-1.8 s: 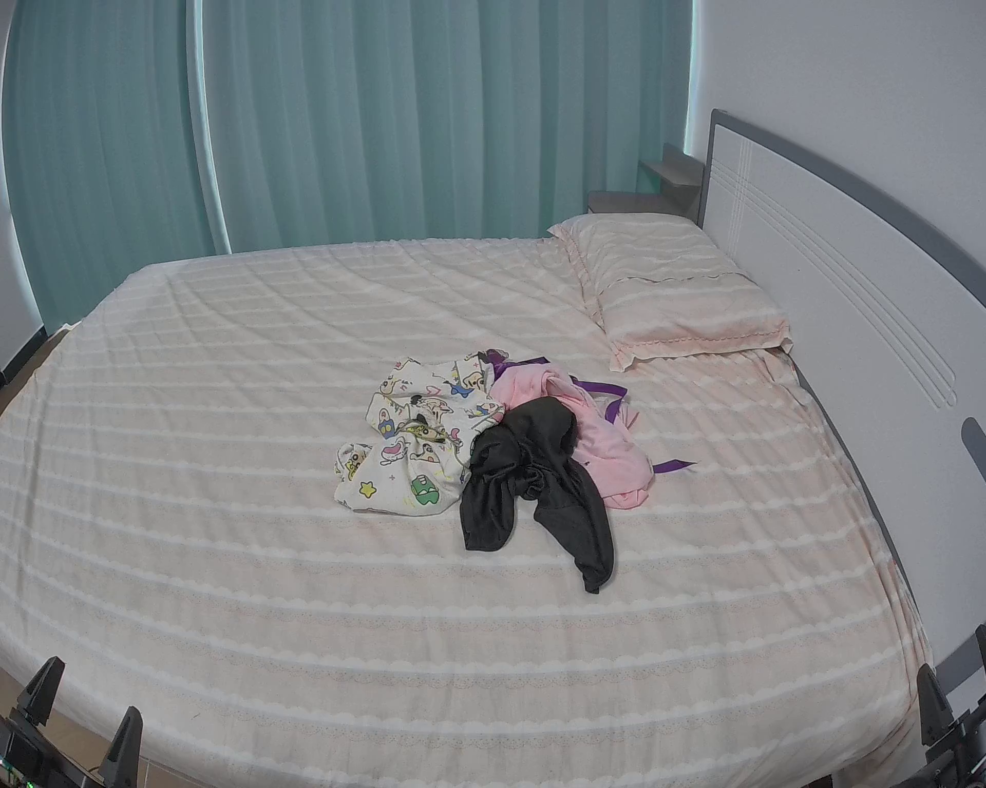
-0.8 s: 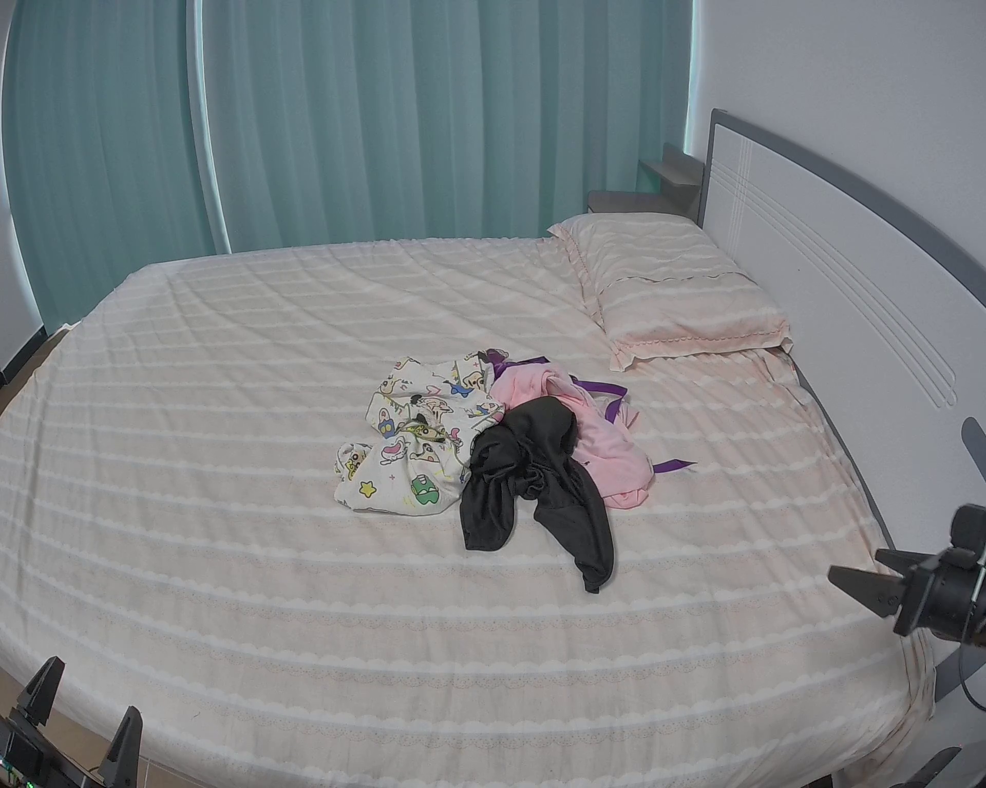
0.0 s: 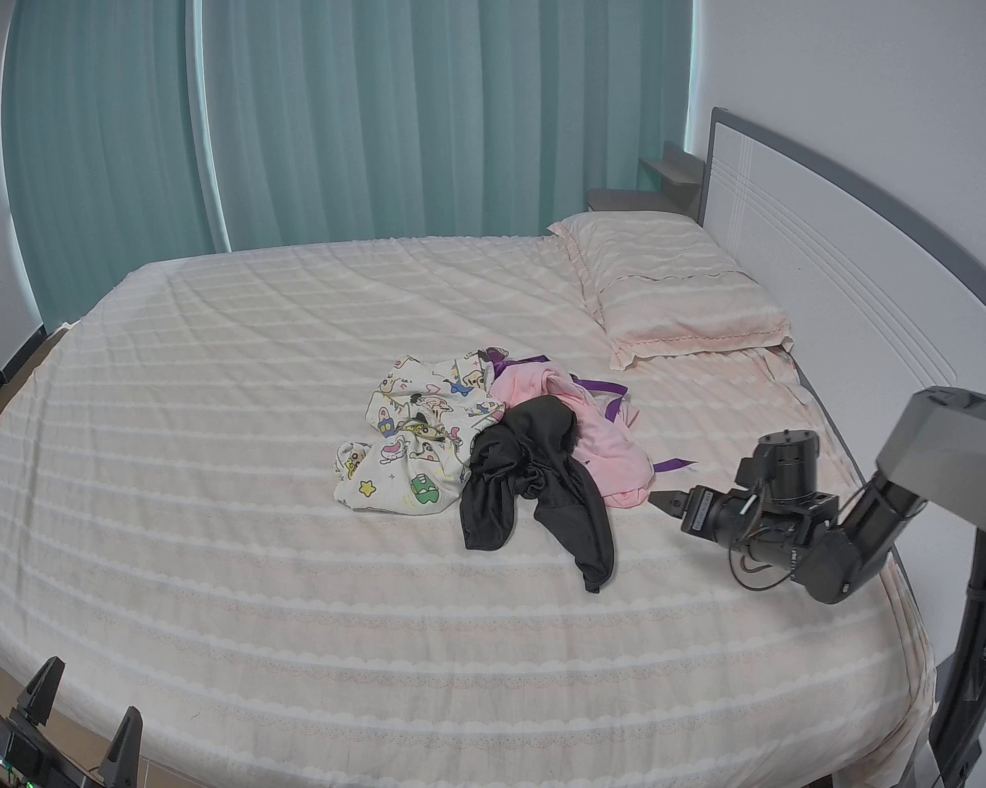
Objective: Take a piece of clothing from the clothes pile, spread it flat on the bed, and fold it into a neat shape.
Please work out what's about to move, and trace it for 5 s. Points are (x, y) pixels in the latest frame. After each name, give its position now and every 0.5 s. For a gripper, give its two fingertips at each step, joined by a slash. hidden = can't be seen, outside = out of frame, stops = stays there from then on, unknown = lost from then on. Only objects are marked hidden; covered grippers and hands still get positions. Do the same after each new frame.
black T-shirt: (538, 480) (538, 480) (538, 480) (541, 482) (558, 500) (567, 516) (570, 519) (572, 520) stops
robot's left gripper: (59, 660)/(132, 708) (59, 660)/(132, 707) (59, 660)/(132, 708) (59, 660)/(132, 708) (57, 658)/(132, 708) (20, 611)/(86, 671) (118, 640)/(184, 704) (199, 622)/(262, 662) (303, 598)/(371, 597) (412, 566)/(481, 545) (446, 550)/(510, 529)
robot's right gripper: (654, 495)/(708, 514) (590, 508)/(643, 528) (560, 525)/(604, 539) (588, 538)/(592, 539) (607, 577)/(611, 579) (626, 595)/(630, 597) (633, 598)/(636, 600) (634, 600)/(638, 603) stops

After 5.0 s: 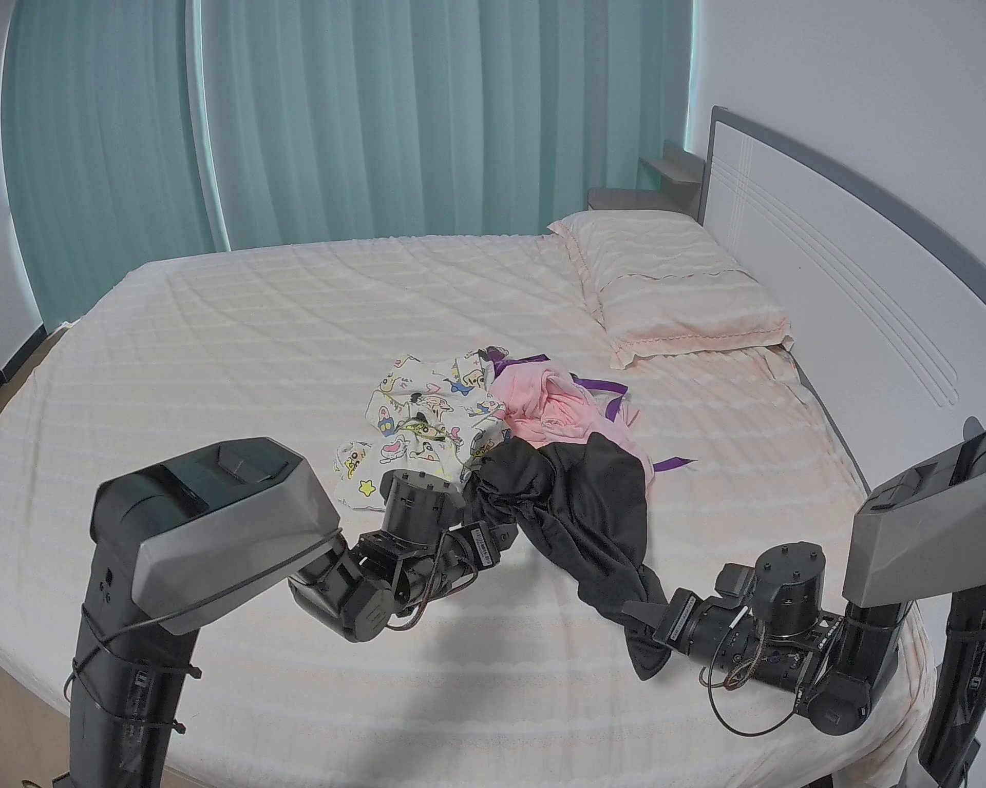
black T-shirt: (576, 526) (576, 526) (574, 525) (568, 516) (570, 516) (558, 551) (555, 559) (552, 534) (550, 533) (556, 544) (562, 554)
robot's left gripper: (446, 550)/(510, 529) (457, 537)/(517, 517) (468, 538)/(472, 537) (437, 511)/(441, 509) (368, 425)/(372, 422) (341, 489)/(345, 486) (352, 530)/(355, 528) (350, 530)/(354, 527) (347, 523)/(351, 520) (347, 516)/(350, 513) (346, 515)/(349, 512)
robot's right gripper: (628, 604)/(631, 607) (626, 603)/(629, 605) (627, 602)/(630, 604) (630, 564)/(633, 566) (719, 356)/(720, 360) (699, 457)/(700, 460) (697, 490)/(699, 493) (697, 493)/(699, 495) (698, 492)/(699, 495) (702, 482)/(704, 485) (704, 482)/(705, 485)

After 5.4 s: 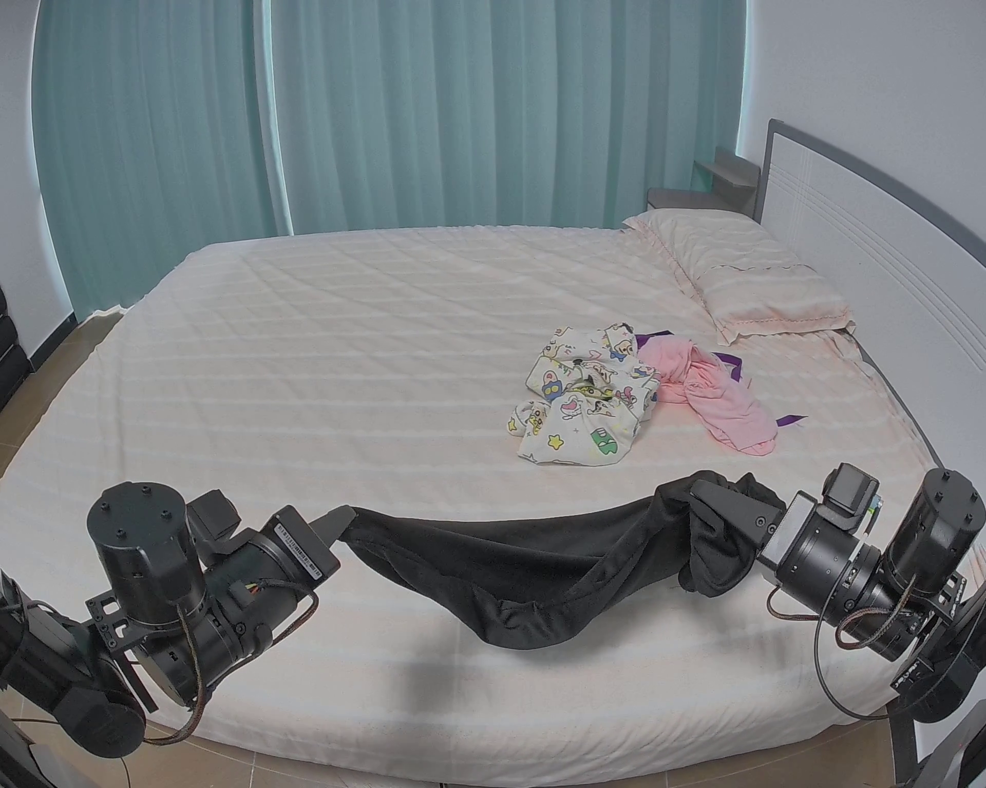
black T-shirt: (569, 559) (575, 564) (577, 570) (583, 569) (589, 568) (603, 560) (626, 544) (650, 528) (592, 506) (581, 505) (590, 534)
robot's left gripper: (345, 515)/(349, 512) (351, 524)/(355, 521) (354, 529)/(358, 526) (356, 531)/(359, 528) (362, 541)/(365, 538) (366, 543)/(370, 540) (326, 497)/(329, 494) (302, 445)/(305, 442) (310, 409)/(313, 405) (328, 382)/(332, 378) (348, 367)/(351, 363)
robot's right gripper: (700, 486)/(701, 489) (697, 489)/(698, 492) (696, 489)/(698, 492) (701, 486)/(702, 489) (713, 498)/(714, 501) (734, 500)/(734, 501) (874, 397)/(869, 399) (862, 130)/(860, 136) (757, 258)/(759, 262) (747, 264)/(749, 268) (746, 265)/(748, 269)

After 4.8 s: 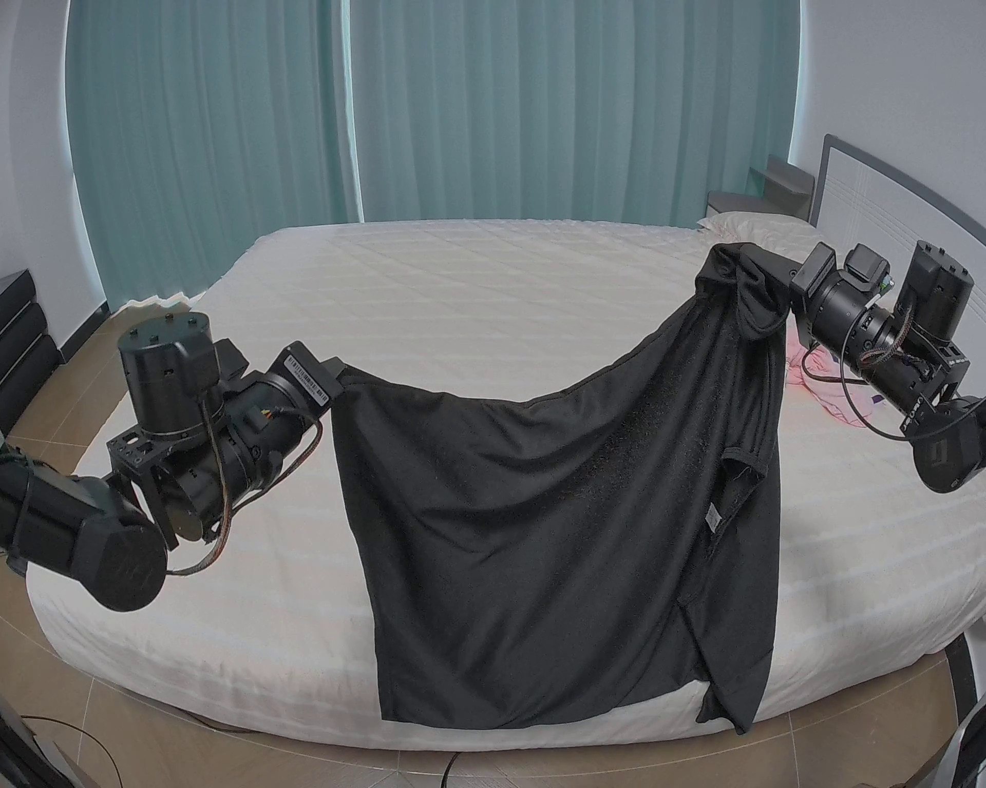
black T-shirt: (587, 519) (593, 556) (589, 585) (580, 616) stops
robot's left gripper: (336, 370)/(340, 366) (365, 382)/(368, 379) (382, 419)/(395, 408) (348, 459)/(402, 423) (328, 506)/(384, 468) (313, 572)/(364, 520) (334, 603)/(376, 543) (344, 623)/(386, 567) (344, 630)/(387, 575) (346, 635)/(390, 582) (347, 637)/(391, 584)
robot's right gripper: (745, 251)/(747, 255) (737, 303)/(739, 307) (713, 349)/(719, 359) (692, 396)/(727, 432) (709, 447)/(747, 480) (711, 526)/(757, 551) (660, 563)/(717, 575) (672, 589)/(681, 591) (692, 585)/(695, 586) (677, 570)/(725, 587) (673, 575)/(696, 585)

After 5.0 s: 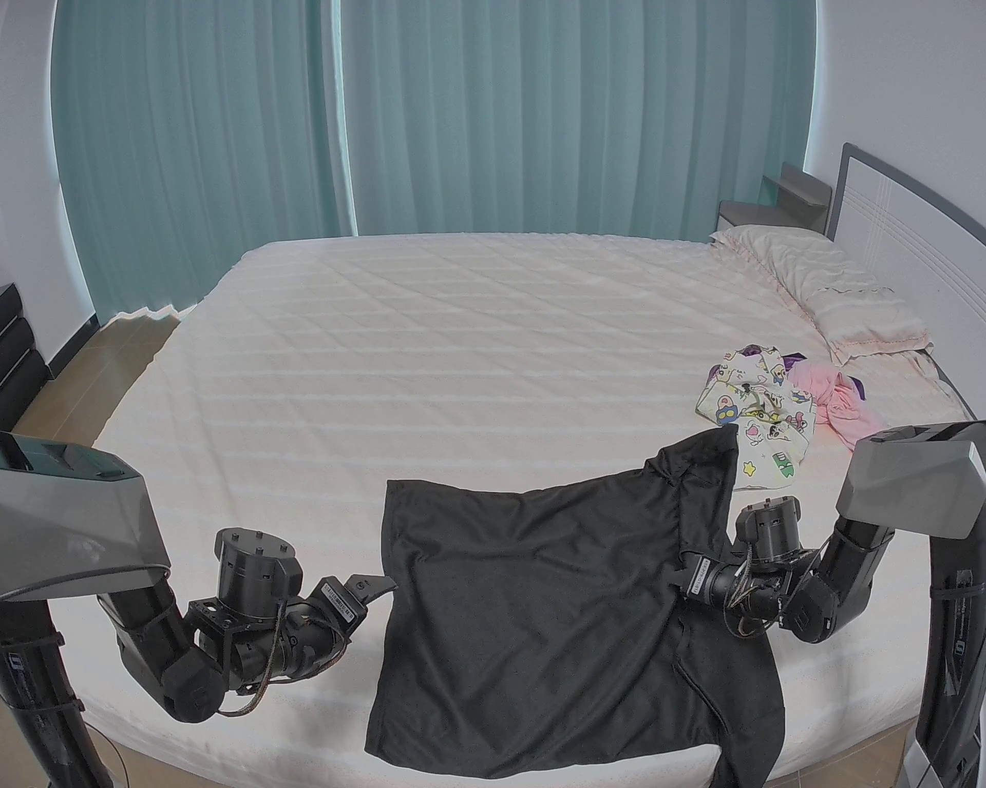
black T-shirt: (579, 619) (581, 617) (590, 614) (600, 612) (612, 608) (614, 610) (616, 611) (614, 612) (606, 613) (585, 620) (585, 622)
robot's left gripper: (347, 637)/(391, 584) (346, 642)/(391, 591) (345, 648)/(390, 598) (345, 652)/(390, 602) (350, 669)/(401, 626) (350, 697)/(414, 672) (368, 719)/(438, 701) (392, 730)/(401, 729) (345, 737)/(350, 737) (307, 746)/(312, 747) (295, 728)/(369, 732)
robot's right gripper: (673, 575)/(696, 585) (741, 558)/(743, 559) (814, 539)/(816, 541) (831, 520)/(846, 537) (850, 496)/(873, 526) (850, 505)/(875, 534) (859, 495)/(884, 525) (853, 497)/(877, 527) (847, 498)/(872, 528) stops

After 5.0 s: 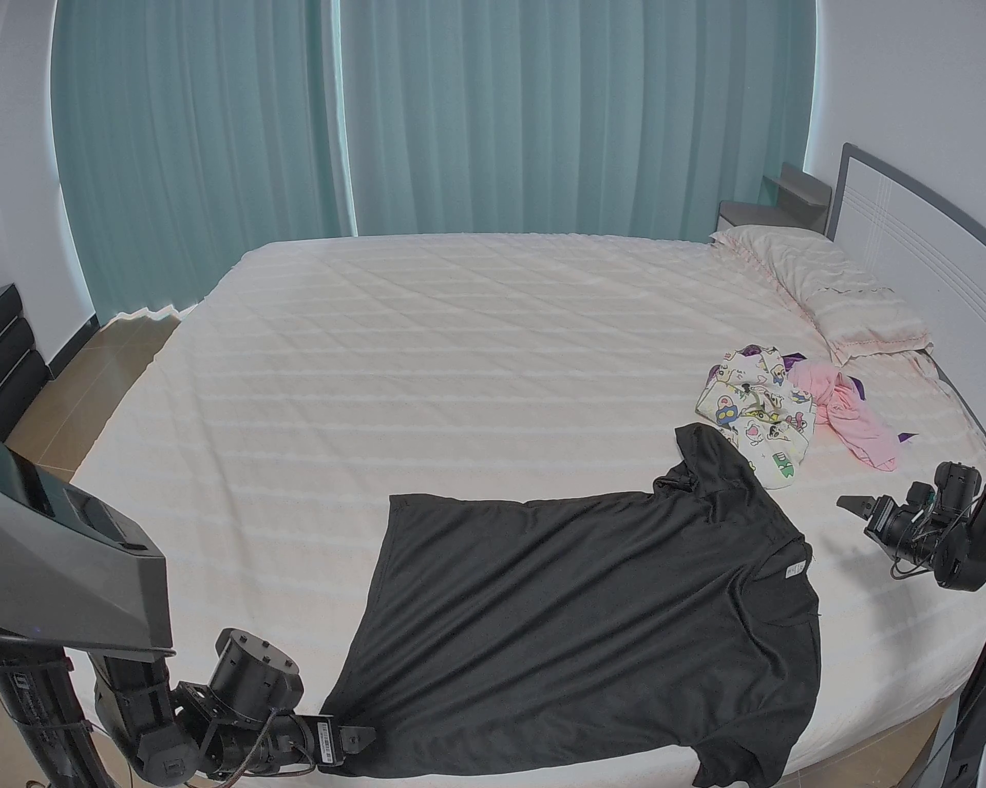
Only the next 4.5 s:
black T-shirt: (585, 622) (585, 622) (585, 622) (585, 622) (585, 622) (570, 618) (560, 618) (561, 620) (561, 616) (562, 596)
robot's left gripper: (295, 728)/(369, 732) (321, 617)/(388, 595) (371, 525)/(428, 489) (374, 518)/(425, 483) (393, 502)/(396, 500) (336, 462)/(339, 460) (300, 465)/(327, 446) (295, 512)/(341, 476) (304, 618)/(357, 580) (317, 684)/(378, 658)
robot's right gripper: (841, 500)/(866, 530) (829, 503)/(856, 531) (817, 510)/(845, 537) (809, 515)/(838, 541) (809, 516)/(837, 542) (808, 516)/(837, 542) (808, 517)/(836, 543) stops

